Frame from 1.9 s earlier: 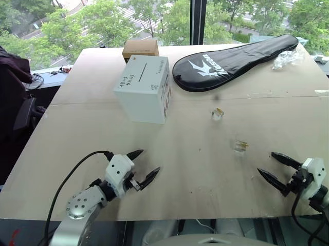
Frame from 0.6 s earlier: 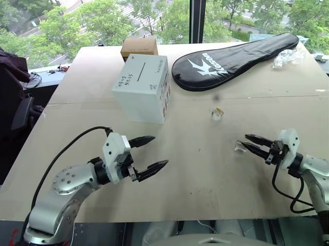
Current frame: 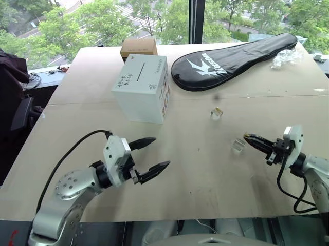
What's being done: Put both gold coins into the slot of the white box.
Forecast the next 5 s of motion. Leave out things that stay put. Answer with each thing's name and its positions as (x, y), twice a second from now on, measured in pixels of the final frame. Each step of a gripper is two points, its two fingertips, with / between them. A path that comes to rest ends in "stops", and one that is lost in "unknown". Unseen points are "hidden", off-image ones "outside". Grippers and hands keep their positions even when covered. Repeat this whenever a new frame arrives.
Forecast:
gold coin: (247, 136) (202, 90) (191, 72) (192, 72) (193, 71) (193, 71) (182, 59) (138, 37) (123, 58) (126, 75) hidden
gold coin: (220, 111) hidden hidden hidden hidden hidden (211, 109) stops
clear plastic coin stand: (216, 115) (214, 115) (207, 114) stops
left gripper: (156, 138)/(170, 161) (176, 88)/(189, 90) (187, 67)/(190, 67) (186, 68)/(189, 67) (186, 69)/(188, 68) (186, 70)/(188, 69) (175, 57)/(178, 56) (134, 32)/(137, 32) (121, 54)/(125, 55) (125, 71)/(128, 71) (122, 53)/(137, 56)
right gripper: (245, 135)/(244, 137) (200, 88)/(199, 90) (192, 70)/(191, 72) (192, 68)/(191, 70) (192, 66)/(191, 68) (192, 66)/(191, 68) (201, 70)/(198, 71) (207, 73)/(200, 86) (204, 74)/(197, 92) (208, 71)/(201, 88) (210, 79)/(199, 94)

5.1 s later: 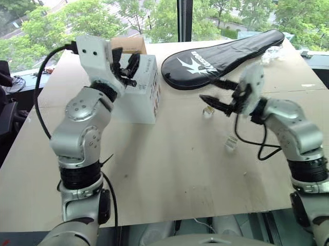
gold coin: (210, 109) hidden hidden hidden hidden (169, 71) (162, 65) (152, 55) (131, 67) (120, 75) (120, 75)
clear plastic coin stand: (208, 113) (203, 113) (204, 110) (200, 109) (194, 112) (188, 116) stops
left gripper: (121, 48)/(139, 52) (154, 121)/(163, 132) (155, 120)/(165, 131) (159, 107)/(167, 117) (162, 88)/(168, 98) (165, 69)/(169, 78) (160, 62)/(163, 63) (150, 53)/(153, 52) (129, 65)/(133, 66) (119, 73)/(122, 74) (118, 74)/(122, 75)
right gripper: (210, 81)/(199, 96) (205, 104)/(199, 109) (206, 101)/(204, 104) (198, 91)/(196, 93) (185, 78)/(184, 80) (173, 65)/(171, 67) (183, 64)/(179, 67) (205, 68)/(197, 71) (205, 72)/(198, 93) stops

